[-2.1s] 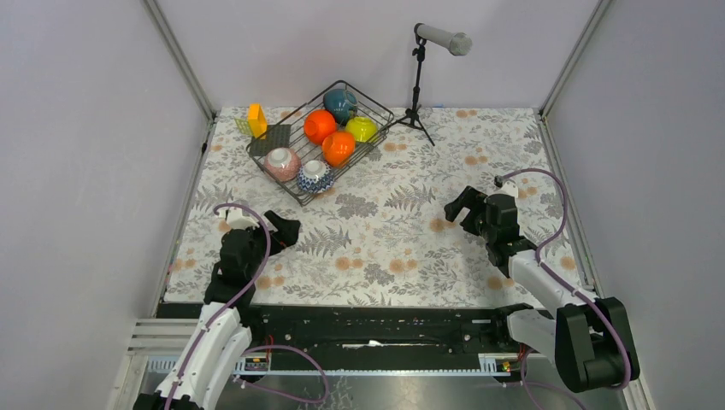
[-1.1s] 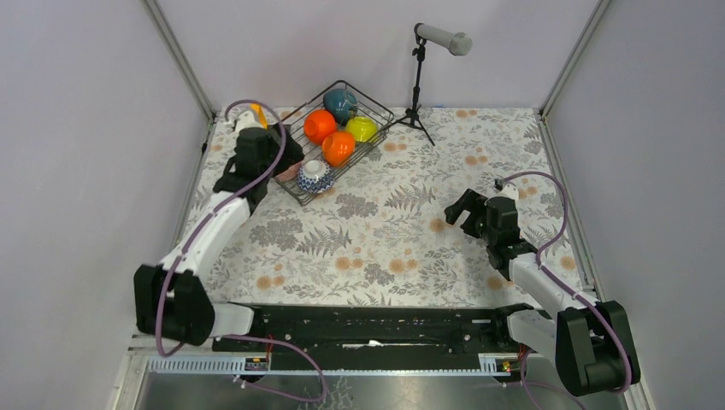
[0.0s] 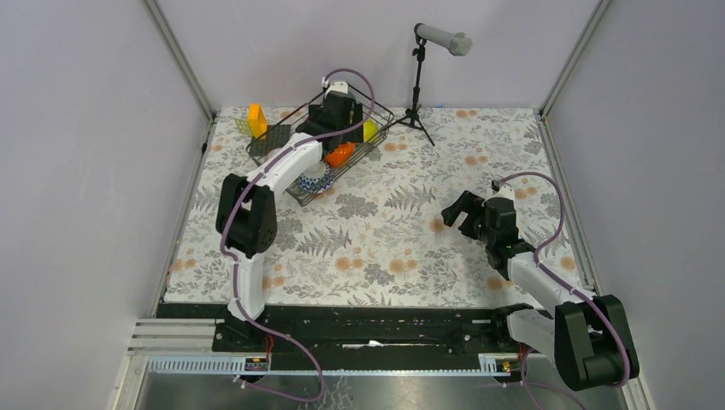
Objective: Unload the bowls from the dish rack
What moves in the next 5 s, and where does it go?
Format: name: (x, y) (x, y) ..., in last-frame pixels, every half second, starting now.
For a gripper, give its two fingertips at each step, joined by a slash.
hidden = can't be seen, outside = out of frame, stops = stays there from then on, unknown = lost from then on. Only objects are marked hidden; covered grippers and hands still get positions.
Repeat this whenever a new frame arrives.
orange bowl with white interior: (338, 147) hidden (338, 147) (338, 147) (338, 147) (338, 147) (338, 147) hidden (348, 138) (390, 154) (410, 162)
robot's left gripper: (325, 134)/(355, 133) (328, 134)/(357, 135) (324, 136)/(352, 137) (325, 138)/(353, 139) (327, 138)/(351, 139) (329, 137)/(349, 138) (329, 133)/(350, 134) (323, 115)/(346, 115) (336, 121)/(360, 119) (378, 152)/(392, 148) (394, 149)/(400, 143)
robot's right gripper: (443, 211)/(467, 221) (442, 212)/(466, 222) (442, 212)/(465, 223) (442, 211)/(465, 221) (442, 211)/(465, 221) (442, 210)/(466, 220) (442, 210)/(466, 220) (442, 210)/(466, 221) (438, 210)/(460, 219) (429, 180)/(439, 184) (429, 170)/(435, 173)

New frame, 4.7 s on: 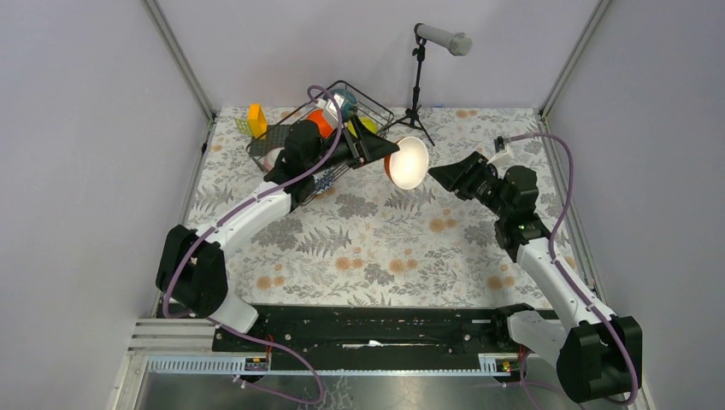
orange bowl with white interior: (407, 162) (412, 162) (418, 166) (454, 179) (465, 183) stops
robot's left gripper: (388, 151)/(398, 145) (396, 151)/(402, 145) (389, 160)/(405, 154) (334, 161)/(363, 155) (316, 164)/(347, 159) (307, 161)/(340, 157) (306, 142)/(339, 139) (317, 137)/(346, 127) (334, 133)/(352, 114) (344, 133)/(358, 111) (354, 135)/(382, 133)
robot's right gripper: (429, 169)/(437, 173) (428, 170)/(433, 173) (433, 176)/(433, 176) (472, 190)/(472, 190) (484, 195)/(484, 195) (478, 192)/(480, 194) (474, 187)/(485, 195) (475, 177)/(495, 191) (466, 166)/(490, 183) stops

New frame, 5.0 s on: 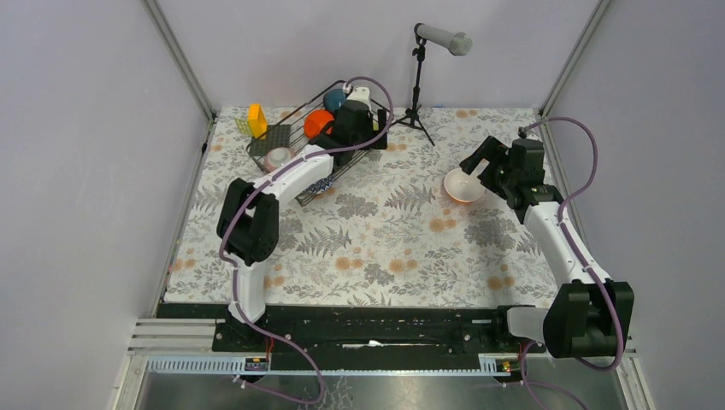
teal bowl with tan interior: (340, 105) (340, 105) (340, 105) (340, 105) (325, 116) (323, 126) (324, 132) stops
lime green bowl: (360, 129) hidden hidden hidden hidden hidden hidden (352, 157) stops
wire dish rack: (321, 142) (321, 142) (321, 142) (321, 142) (314, 158) (312, 168) (312, 173) stops
red-orange bowl: (319, 126) (319, 126) (319, 126) (319, 126) (311, 140) (308, 151) (308, 157) stops
pink bowl: (282, 164) (282, 164) (282, 164) (282, 164) hidden hidden hidden (278, 210) stops
blue and white patterned bowl: (315, 176) (315, 176) (315, 176) (315, 176) (317, 194) (315, 205) (316, 211) stops
robot's left gripper: (356, 135)/(383, 135) (343, 141)/(366, 148) (348, 150)/(356, 153) (352, 155)/(353, 156) (356, 165)/(356, 165) (354, 184)/(354, 184) (336, 178)/(366, 186) (295, 145)/(323, 134) (304, 132)/(328, 117) (303, 139)/(325, 121) (307, 133)/(327, 121)

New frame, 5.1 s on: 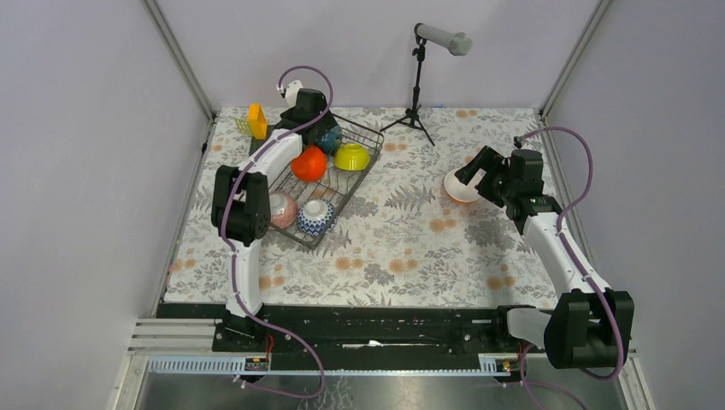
teal bowl with tan interior: (325, 137) (325, 136) (325, 129) (335, 118) (368, 144) (370, 152) (397, 178) (424, 205) (451, 232) stops
robot's left gripper: (307, 133)/(328, 121) (308, 133)/(328, 121) (308, 129)/(324, 115) (317, 118)/(331, 104) (350, 137)/(368, 128) (352, 142)/(374, 138) (394, 166)/(406, 171) (391, 191)/(412, 202) (402, 211)/(419, 221) (405, 219)/(421, 228) (393, 213)/(411, 221)
robot's right gripper: (457, 173)/(480, 188) (457, 173)/(480, 188) (456, 173)/(480, 188) (448, 174)/(470, 187) (436, 175)/(458, 184) (411, 165)/(432, 170) (451, 160)/(480, 172) (440, 227)/(467, 238) (450, 227)/(471, 235) (468, 230)/(486, 238) (469, 240)/(469, 240)

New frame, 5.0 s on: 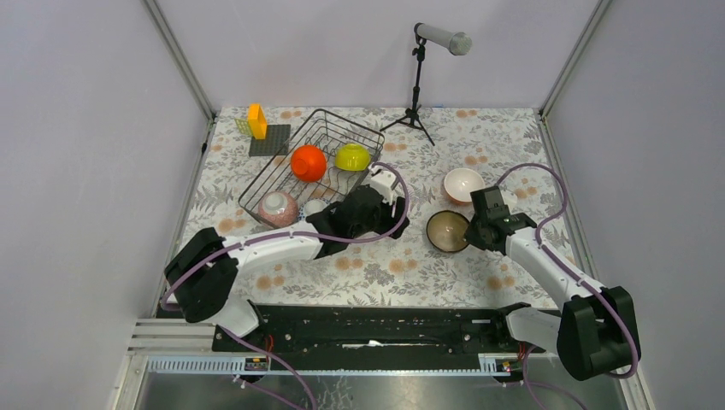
teal bowl with tan interior: (447, 231) (432, 200) (417, 170) (416, 153) (417, 151) (417, 151) hidden hidden (417, 151) stops
robot's left gripper: (390, 212)/(408, 220) (363, 199)/(384, 204) (344, 189)/(368, 192) (332, 185)/(357, 185) (309, 175)/(335, 169) (293, 174)/(317, 163) (285, 186)/(307, 172) (284, 187)/(306, 174) (284, 188)/(306, 175) (284, 187)/(306, 174) (292, 186)/(314, 175)
robot's right gripper: (469, 240)/(469, 240) (454, 215)/(454, 215) (435, 174)/(435, 174) (435, 155)/(440, 157) (437, 146)/(452, 151) (373, 140)/(397, 133) (348, 156)/(364, 132) (347, 170)/(357, 143) (351, 165)/(356, 146) (356, 152)/(362, 133) (359, 130)/(375, 112)

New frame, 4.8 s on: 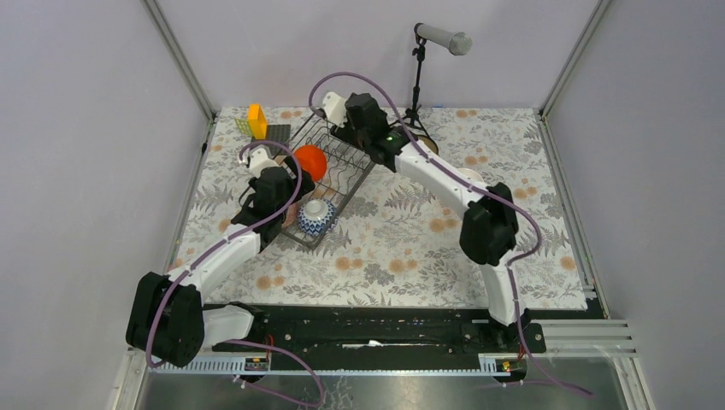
lime green bowl: hidden (375, 153) (354, 149) (345, 153) (371, 173) (408, 211) (422, 209) stops
robot's left gripper: (285, 187)/(308, 174) (319, 180)/(338, 174) (324, 171)/(339, 165) (337, 161)/(338, 160) (357, 170)/(357, 170) (393, 208)/(393, 208) (405, 204)/(405, 204) (396, 198)/(411, 202) (380, 202)/(396, 205) (377, 210)/(393, 213) (376, 209)/(391, 212)
robot's right gripper: (357, 131)/(369, 111) (361, 151)/(380, 141) (352, 143)/(366, 144) (345, 151)/(356, 154) (372, 156)/(396, 158) (462, 180)/(487, 193) (478, 193)/(490, 203) (476, 193)/(483, 199) (474, 192)/(481, 198) (484, 188)/(484, 188) (484, 188)/(484, 188)

